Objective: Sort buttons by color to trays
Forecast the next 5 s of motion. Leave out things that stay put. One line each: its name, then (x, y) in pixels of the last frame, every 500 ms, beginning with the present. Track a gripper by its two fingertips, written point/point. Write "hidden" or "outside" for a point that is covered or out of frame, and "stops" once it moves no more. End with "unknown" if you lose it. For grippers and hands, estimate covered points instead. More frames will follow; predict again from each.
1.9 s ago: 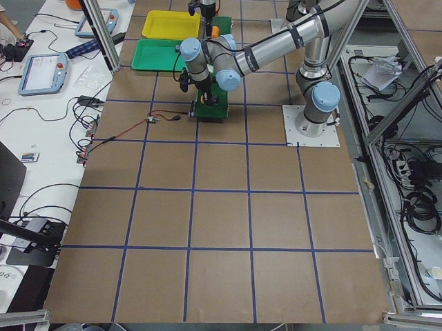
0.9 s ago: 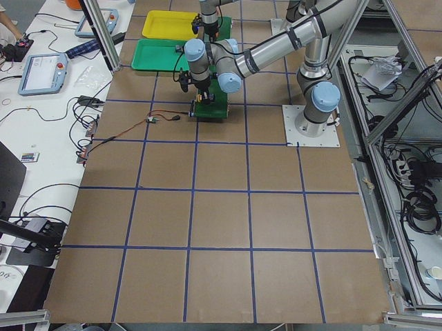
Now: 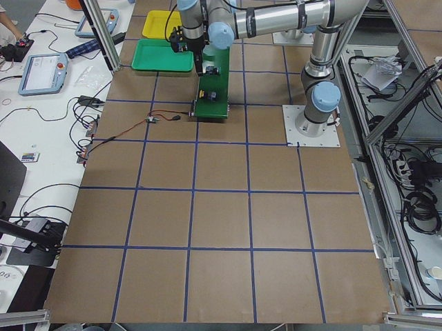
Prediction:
yellow-capped push button: (208, 95) (208, 93) (208, 91) (209, 89) (209, 86) (209, 83) (209, 81) (209, 79) (210, 77) (210, 75) (210, 72)
green-capped push button: (212, 70) (213, 68) (213, 66) (213, 65) (213, 62) (213, 60) (213, 58) (213, 56) (213, 55) (213, 54) hidden
orange cylinder: hidden (215, 26) (215, 24) (215, 23) (215, 21) (215, 19) (215, 17) (215, 16) (215, 15) (215, 14) hidden
robot's left gripper: (202, 79)/(200, 65) (196, 49)/(196, 35) (197, 55)/(196, 41) (200, 59)/(198, 45) stops
robot's right gripper: (208, 47)/(209, 42) (190, 24)/(191, 20) (184, 15)/(185, 11) (184, 18)/(185, 14) (183, 20)/(185, 13) (184, 12)/(186, 2) (194, 12)/(197, 2) (206, 35)/(209, 25) (207, 47)/(210, 38) (209, 54)/(211, 45) (210, 52)/(211, 48)

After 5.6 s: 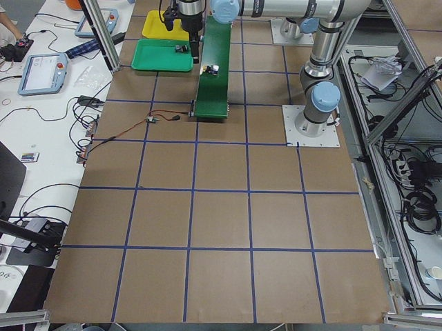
yellow-capped push button: (211, 70) (211, 67) (211, 65) (211, 63) (212, 60) (212, 58) (212, 56) (212, 54) (212, 52) stops
robot's right gripper: (193, 40)/(194, 36) (176, 45)/(177, 41) (176, 52)/(176, 47) (179, 43)/(179, 34) (195, 18)/(197, 8) (208, 16)/(209, 6) (208, 16)/(209, 6) (209, 19)/(210, 9) (207, 33)/(209, 23) (207, 45)/(209, 35) (208, 49)/(210, 39)

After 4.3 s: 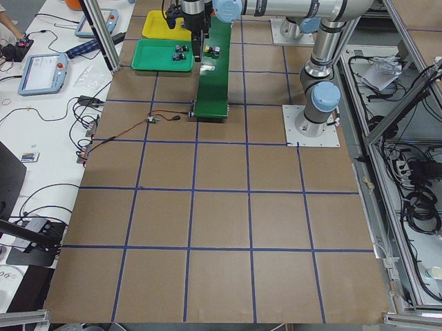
yellow-capped push button: (213, 50) (213, 49) (213, 47) (213, 46) hidden hidden (185, 25) (183, 27) stops
robot's right gripper: (207, 41)/(209, 31) (207, 48)/(208, 38) (212, 51)/(213, 41) (213, 49)/(214, 44) (199, 35)/(201, 30) (184, 21)/(185, 17) (178, 23)/(179, 19) (180, 25)/(181, 20) (181, 23)/(181, 14) (190, 5)/outside outside

